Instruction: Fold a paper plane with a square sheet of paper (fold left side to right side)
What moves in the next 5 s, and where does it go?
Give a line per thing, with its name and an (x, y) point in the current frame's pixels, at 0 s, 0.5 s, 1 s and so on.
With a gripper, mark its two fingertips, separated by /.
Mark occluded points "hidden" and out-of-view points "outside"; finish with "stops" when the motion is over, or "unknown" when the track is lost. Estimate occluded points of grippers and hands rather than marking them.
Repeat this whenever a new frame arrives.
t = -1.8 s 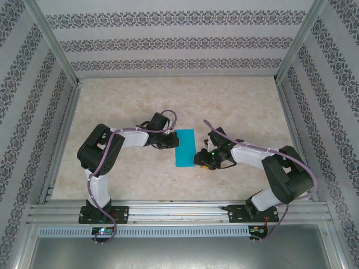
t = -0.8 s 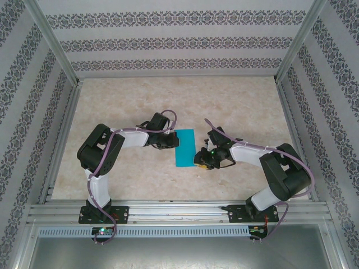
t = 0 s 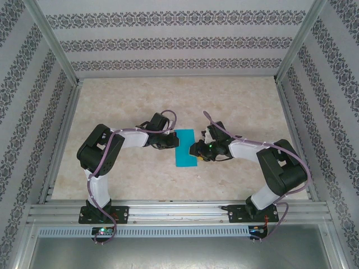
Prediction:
robot's left gripper: (178, 145)/(178, 145) (178, 145)/(178, 145) (175, 144)/(178, 144) (184, 158)/(193, 164) (192, 156)/(202, 167) (193, 159)/(196, 162) (191, 161)/(191, 161) (186, 160)/(186, 160) (186, 159)/(187, 159) (181, 157)/(182, 157) (181, 156)/(181, 156)
robot's right gripper: (190, 154)/(195, 156) (190, 145)/(194, 147) (192, 145)/(192, 145) (193, 144)/(193, 144) (193, 146)/(193, 146) (194, 146)/(194, 146) (195, 139)/(199, 142) (201, 157)/(201, 157) (197, 165)/(197, 165) stops

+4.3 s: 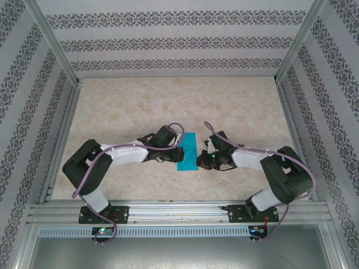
robot's left gripper: (183, 157)/(183, 157) (181, 155)/(181, 155) (180, 155)/(180, 155) (179, 155)/(180, 155) (179, 156)/(179, 156) (179, 156)/(179, 156) (179, 156)/(179, 156) (180, 155)/(180, 156) (180, 156)/(180, 156) (177, 151)/(181, 151) (181, 160)/(182, 161)
robot's right gripper: (197, 165)/(197, 165) (196, 165)/(196, 165) (196, 165)/(196, 165) (196, 165)/(196, 165) (196, 165)/(196, 165) (193, 156)/(193, 156) (185, 151)/(185, 151) (184, 153)/(184, 153) (186, 156)/(186, 156) stops

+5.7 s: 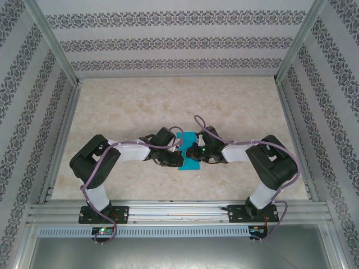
robot's left gripper: (183, 165)/(183, 165) (182, 166)/(182, 166) (182, 166)/(182, 166) (182, 166)/(182, 166) (182, 166)/(182, 166) (182, 165)/(182, 165) (183, 164)/(183, 164) (183, 164)/(183, 164) (190, 158)/(190, 158) (190, 160)/(190, 160) (187, 163)/(187, 163)
robot's right gripper: (186, 156)/(186, 156) (186, 156)/(186, 156) (185, 154)/(185, 154) (184, 158)/(184, 158) (187, 156)/(187, 156) (197, 150)/(197, 150) (202, 143)/(202, 143) (195, 152)/(195, 152) stops

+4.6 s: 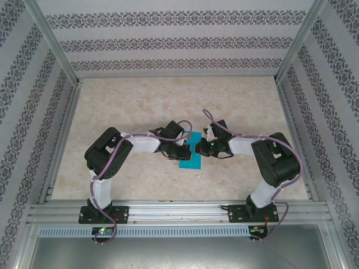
blue folded paper: (191, 150) (191, 150) (191, 150) (192, 148) (192, 148) (192, 148) (192, 148) (191, 148) (191, 147) (192, 131) (194, 113)
robot's left gripper: (190, 160)/(190, 160) (186, 164)/(186, 164) (183, 167)/(183, 167) (178, 168)/(179, 169) (179, 153)/(184, 153) (182, 150)/(187, 150) (183, 150)/(183, 150) (181, 148)/(182, 148) (178, 148)/(183, 148) (159, 133)/(172, 133) (165, 117)/(170, 120)
robot's right gripper: (196, 152)/(196, 152) (196, 152)/(196, 152) (196, 152)/(196, 152) (197, 146)/(200, 148) (203, 141)/(214, 145) (206, 148)/(217, 152) (203, 148)/(211, 152) (191, 148)/(198, 151) (190, 146)/(192, 147) (194, 131)/(194, 131) (199, 114)/(199, 114)

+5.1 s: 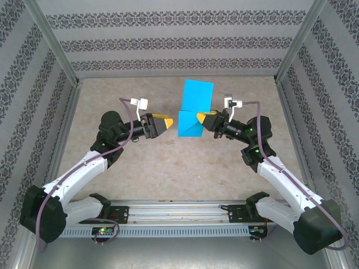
blue folded paper: (195, 109) (189, 111) (184, 114) (178, 125) (172, 145) (168, 156) (174, 160) stops
robot's left gripper: (169, 117)/(173, 121) (178, 121)/(178, 124) (178, 123)/(178, 123) (172, 131)/(172, 131) (166, 151)/(166, 151) (171, 163)/(171, 163) (180, 163)/(190, 166) (173, 143)/(184, 142) (156, 141)/(162, 140) (153, 143)/(159, 141) (158, 152)/(163, 151)
robot's right gripper: (197, 115)/(197, 115) (189, 116)/(189, 116) (192, 117)/(193, 114) (210, 124)/(220, 125) (227, 136)/(246, 141) (230, 136)/(250, 142) (229, 137)/(247, 144) (210, 144)/(217, 147) (184, 160)/(184, 160) (180, 162)/(180, 162) (184, 159)/(184, 159)

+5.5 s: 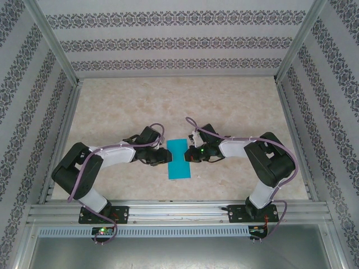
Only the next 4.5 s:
robot's left gripper: (165, 162)/(171, 161) (169, 163)/(173, 162) (172, 159)/(178, 157) (172, 157)/(176, 156) (173, 157)/(173, 157) (173, 157)/(173, 157) (173, 157)/(173, 157) (172, 158)/(174, 157) (163, 147)/(166, 145) (174, 150)/(175, 150)
robot's right gripper: (185, 160)/(185, 160) (185, 159)/(185, 159) (185, 159)/(185, 159) (185, 159)/(185, 159) (186, 153)/(192, 153) (181, 177)/(190, 167) (173, 181)/(181, 168) (178, 172)/(178, 172) (179, 171)/(179, 171) (175, 174)/(175, 174)

